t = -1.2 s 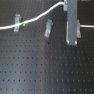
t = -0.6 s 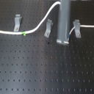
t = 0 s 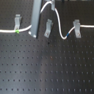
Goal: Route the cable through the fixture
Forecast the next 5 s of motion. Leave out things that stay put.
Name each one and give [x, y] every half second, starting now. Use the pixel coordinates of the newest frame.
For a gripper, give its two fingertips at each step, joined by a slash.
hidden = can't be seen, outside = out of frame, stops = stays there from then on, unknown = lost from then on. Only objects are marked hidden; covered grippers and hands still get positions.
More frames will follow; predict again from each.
white cable: [51, 2] [48, 4] [47, 8] [46, 13] [46, 17] [46, 17] [46, 18] [46, 18] [46, 20] [46, 23] [46, 25]
robot gripper: [53, 10]/[54, 9] [49, 10]/[50, 9] [45, 11]/[46, 9] [43, 14]/[44, 12] [42, 17]/[44, 15] [43, 17]/[44, 16] [43, 18]/[44, 16] [43, 18]/[44, 17] [44, 20]/[45, 19] [44, 23]/[45, 22] [44, 25]/[46, 23]

